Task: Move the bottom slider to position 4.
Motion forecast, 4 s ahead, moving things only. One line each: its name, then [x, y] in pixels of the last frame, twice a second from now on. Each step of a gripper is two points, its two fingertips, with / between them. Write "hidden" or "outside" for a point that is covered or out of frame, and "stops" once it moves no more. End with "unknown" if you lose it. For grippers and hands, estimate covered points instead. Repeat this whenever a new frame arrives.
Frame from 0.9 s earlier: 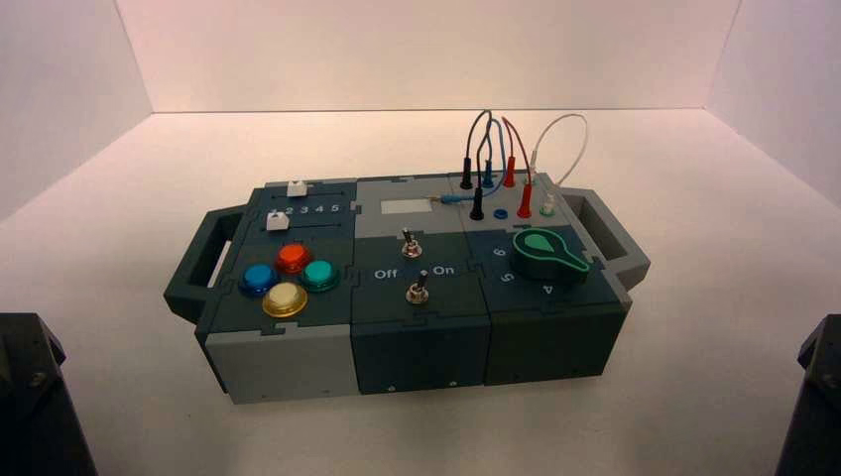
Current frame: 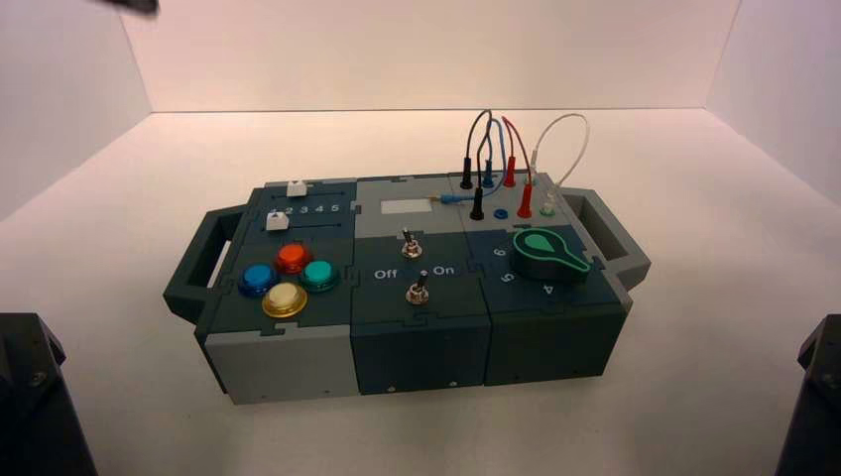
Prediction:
white slider knob: [277, 221] [277, 221] [277, 221] [277, 221] [277, 221] [290, 220] [303, 220] [308, 219] [311, 218]
robot's left gripper: outside [166, 78]/[166, 78] [206, 137]/[206, 137] [238, 194]/[238, 194] [253, 226]/[253, 226] [266, 225]/[266, 225] [288, 229]/[288, 229] [293, 226]/[293, 226] [297, 227]/[297, 227]
robot's right gripper: outside [565, 26]/[566, 26] [509, 59]/[509, 59] [504, 60]/[505, 60] [506, 48]/[506, 48] stops

